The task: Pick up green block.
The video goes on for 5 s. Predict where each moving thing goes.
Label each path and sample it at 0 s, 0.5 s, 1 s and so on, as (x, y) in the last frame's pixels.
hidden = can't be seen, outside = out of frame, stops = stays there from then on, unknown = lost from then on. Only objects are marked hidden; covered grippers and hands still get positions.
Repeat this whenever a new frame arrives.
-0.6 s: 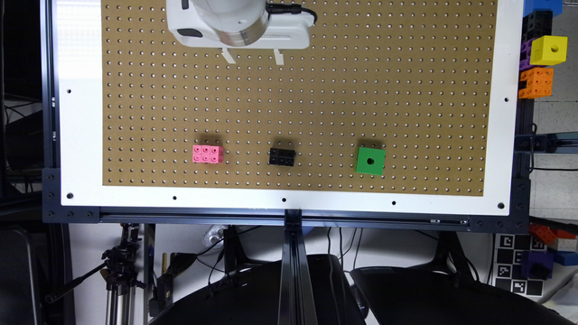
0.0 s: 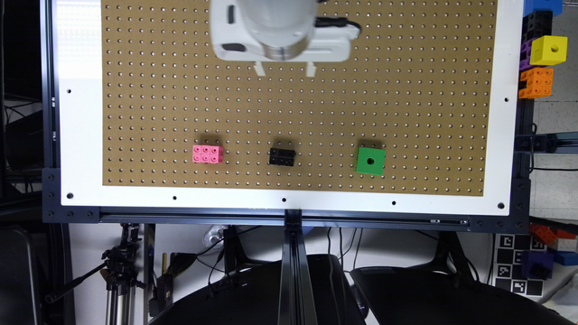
gripper: (284, 69) (329, 107) (372, 129) (380, 144) (379, 157) (373, 158) (370, 161) (368, 163) (368, 162) (366, 162) (362, 163)

